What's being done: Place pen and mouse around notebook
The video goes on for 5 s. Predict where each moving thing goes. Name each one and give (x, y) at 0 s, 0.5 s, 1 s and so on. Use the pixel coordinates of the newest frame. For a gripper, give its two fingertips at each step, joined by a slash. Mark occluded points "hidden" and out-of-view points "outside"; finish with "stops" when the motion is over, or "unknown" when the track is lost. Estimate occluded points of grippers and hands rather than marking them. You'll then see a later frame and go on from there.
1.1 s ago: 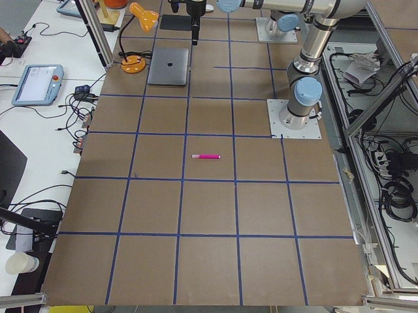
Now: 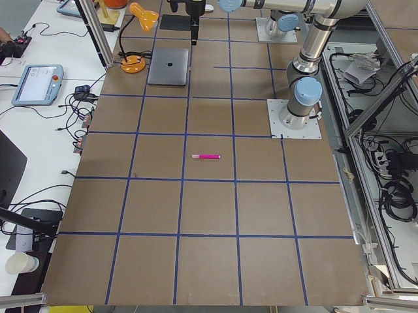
pink pen: (206, 156) (206, 156) (206, 156) (206, 156) (206, 156) (206, 156) (205, 153) (205, 146) (207, 119) (208, 91) (210, 67)
white computer mouse: (206, 8) (206, 8) (206, 8) (206, 8) (206, 8) (206, 8) (206, 8) (205, 7) (201, 5) (198, 2) (193, 1)
right gripper: (194, 45)/(194, 41) (196, 76)/(196, 71) (198, 107)/(198, 101) (200, 130)/(200, 124) (202, 147)/(203, 139) (204, 163)/(205, 154) (204, 158)/(205, 151) (205, 150)/(205, 145) (207, 121)/(206, 117) (210, 92)/(207, 90) (212, 67)/(208, 66)

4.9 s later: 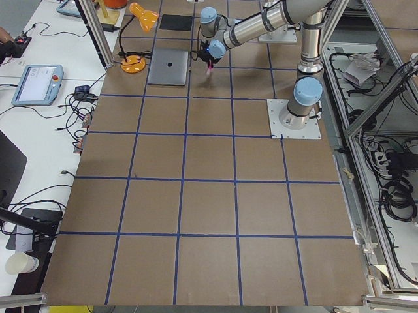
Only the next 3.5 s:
white computer mouse: (195, 0) (182, 10) (171, 19) (171, 21) stops
right gripper: (212, 67)/(208, 66) (213, 67)/(207, 67) (214, 66)/(205, 66) (213, 58)/(202, 54) (211, 50)/(200, 45) (209, 52)/(207, 46) (206, 52)/(206, 45) (204, 52)/(204, 45)

